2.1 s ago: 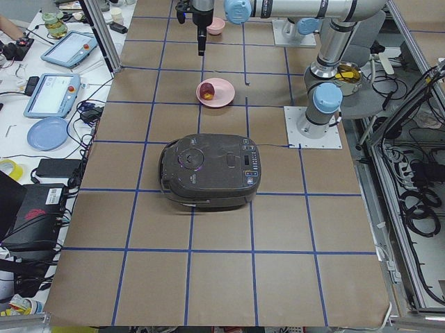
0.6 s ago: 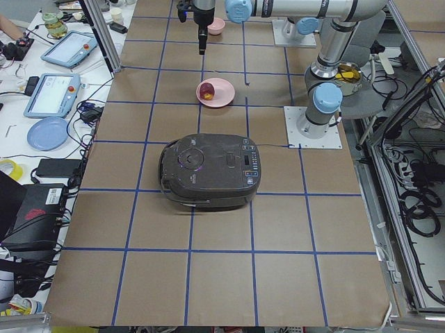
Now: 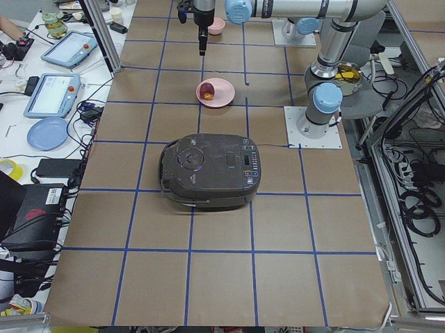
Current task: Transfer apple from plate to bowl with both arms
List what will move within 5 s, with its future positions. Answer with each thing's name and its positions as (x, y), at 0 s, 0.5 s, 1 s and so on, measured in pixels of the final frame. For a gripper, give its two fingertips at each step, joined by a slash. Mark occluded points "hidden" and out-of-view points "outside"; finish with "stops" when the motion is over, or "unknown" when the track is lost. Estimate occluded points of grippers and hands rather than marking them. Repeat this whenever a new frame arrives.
red apple: (207, 91) (207, 91) (207, 91) (207, 91) (207, 91) (207, 91) (206, 91) (206, 90) (206, 89) (202, 79) (198, 69)
pink bowl: (216, 26) (216, 26) (216, 26) (216, 26) (216, 26) (216, 26) (215, 30) (215, 37) (214, 45) (213, 48) (213, 51)
left gripper: (202, 56)/(203, 51) (202, 56)/(203, 51) (201, 56)/(202, 52) (201, 57)/(202, 52) (203, 67)/(204, 62) (204, 82)/(205, 77) (204, 92)/(205, 85) (204, 93)/(205, 87) (204, 95)/(205, 88) (202, 85)/(202, 78) (199, 74)/(200, 68)
right gripper: outside outside outside outside outside outside (212, 26)/(212, 22) (211, 33)/(211, 29) (210, 41)/(210, 37) outside outside

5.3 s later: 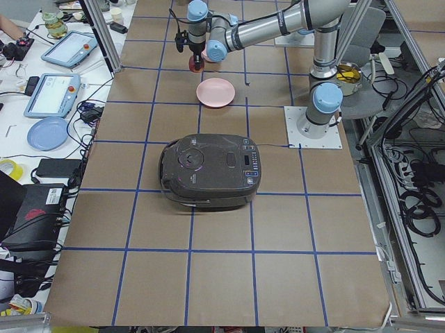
red apple: (196, 64) (203, 47) (205, 43) (208, 42) (210, 48) (211, 49) stops
left gripper: (197, 69)/(198, 62) (205, 51)/(205, 46) (208, 47)/(208, 42) (210, 46)/(210, 41) (212, 52)/(212, 47) (213, 53)/(213, 48) (213, 54)/(213, 49) (210, 54)/(210, 48) (204, 52)/(205, 47) (200, 51)/(200, 46) (200, 54)/(200, 49)

